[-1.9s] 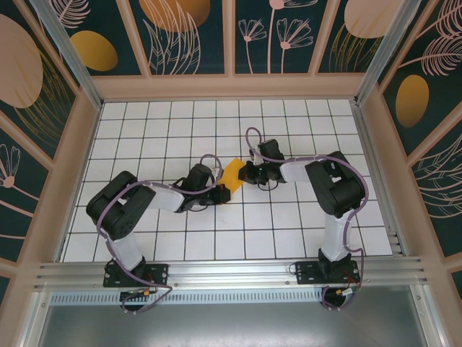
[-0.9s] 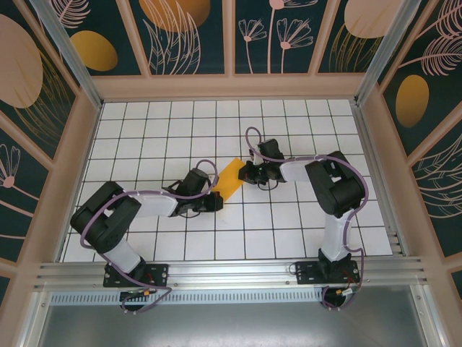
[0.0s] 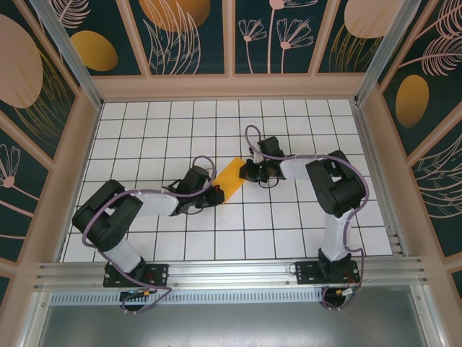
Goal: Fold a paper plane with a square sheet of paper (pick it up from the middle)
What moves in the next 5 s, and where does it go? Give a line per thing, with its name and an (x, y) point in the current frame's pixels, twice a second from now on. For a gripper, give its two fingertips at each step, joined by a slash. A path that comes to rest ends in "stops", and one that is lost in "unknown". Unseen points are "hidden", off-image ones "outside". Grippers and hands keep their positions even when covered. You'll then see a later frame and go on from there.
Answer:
robot's left gripper: (224, 197)/(224, 197) (223, 199)/(223, 199) (225, 198)/(225, 198) (225, 196)/(227, 196) (200, 172)/(208, 169) (187, 181)/(198, 176) (194, 184)/(204, 179) (211, 193)/(221, 189) (216, 196)/(227, 191) (218, 193)/(228, 189) (221, 194)/(230, 190)
robot's right gripper: (239, 176)/(239, 176) (232, 188)/(232, 188) (244, 173)/(244, 173) (256, 157)/(256, 157) (232, 167)/(235, 168) (217, 182)/(218, 182) (227, 176)/(233, 176) (240, 165)/(246, 166) stops

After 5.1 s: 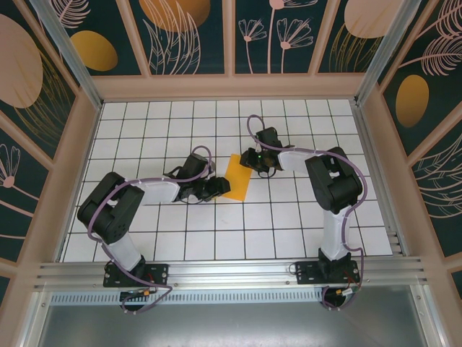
robot's left gripper: (221, 194)/(230, 190) (228, 183)/(236, 179) (231, 185)/(238, 181) (231, 182)/(233, 181) (231, 182)/(232, 182) (233, 181)/(234, 180) (237, 180)/(239, 178) (240, 180)/(241, 179) (240, 181)/(242, 181) stops
robot's right gripper: (243, 162)/(248, 165) (243, 163)/(248, 165) (243, 164)/(248, 166) (240, 179)/(245, 181) (235, 184)/(238, 185) (239, 182)/(239, 182) (245, 182)/(245, 182) stops

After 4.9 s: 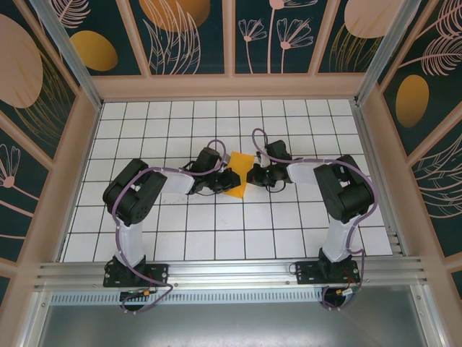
robot's left gripper: (240, 184)/(241, 183) (239, 186)/(241, 185) (239, 186)/(242, 184) (239, 184)/(243, 182) (238, 185)/(240, 184) (237, 185)/(238, 184) (237, 185)/(238, 184) (237, 185)/(238, 184) (236, 169)/(238, 168) (234, 173)/(235, 172) (231, 173)/(232, 173)

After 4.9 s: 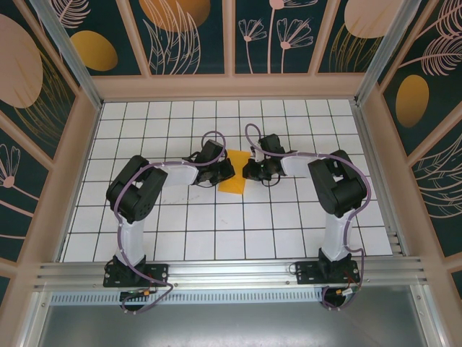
robot's left gripper: (231, 173)/(232, 173) (231, 173)/(232, 173) (231, 173)/(232, 173) (231, 174)/(232, 173) (231, 173)/(232, 173) (231, 173)/(232, 173) (232, 174)/(232, 173) (232, 174)/(233, 174) (235, 171)/(237, 170) (238, 179)/(238, 179) (238, 183)/(238, 183)
robot's right gripper: (244, 176)/(245, 176) (243, 173)/(244, 173) (234, 186)/(236, 186) (239, 188)/(240, 188) (240, 189)/(240, 189) stops

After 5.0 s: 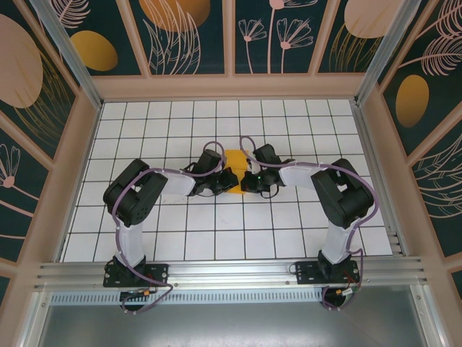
robot's left gripper: (238, 183)/(238, 183) (234, 180)/(234, 179) (226, 172)/(226, 171) (215, 157)/(215, 157) (230, 169)/(230, 168) (231, 172)/(231, 172) (230, 172)/(231, 172) (230, 172)/(231, 172) (230, 171)/(231, 171) (225, 163)/(231, 161) (224, 174)/(229, 171)
robot's right gripper: (243, 189)/(243, 189) (244, 189)/(244, 189) (243, 189)/(244, 189) (243, 189)/(243, 189) (243, 189)/(243, 189) (243, 189)/(243, 189) (238, 184)/(238, 184) (241, 189)/(241, 189) (247, 193)/(247, 193) (247, 165)/(252, 167) (243, 169)/(247, 171)

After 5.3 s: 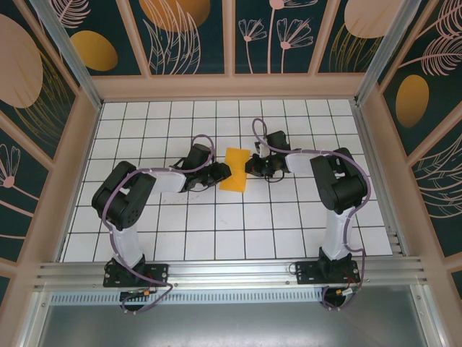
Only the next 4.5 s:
orange folded paper: (235, 170) (236, 169) (238, 168) (239, 168) (239, 168) (239, 168) (239, 167) (235, 165) (213, 160) (191, 154)
robot's left gripper: (225, 176)/(230, 173) (228, 174)/(234, 171) (230, 171)/(236, 167) (230, 170)/(235, 167) (230, 170)/(237, 166) (230, 170)/(236, 166) (234, 168)/(237, 166) (235, 165)/(235, 165) (211, 138)/(212, 138) (200, 155)/(200, 155)
robot's right gripper: (245, 170)/(245, 171) (246, 170)/(246, 170) (248, 170)/(248, 170) (249, 170)/(249, 170) (249, 170)/(249, 170) (249, 170)/(249, 170) (249, 170)/(249, 170) (254, 159)/(261, 163) (263, 152)/(281, 160) (272, 148)/(290, 157)

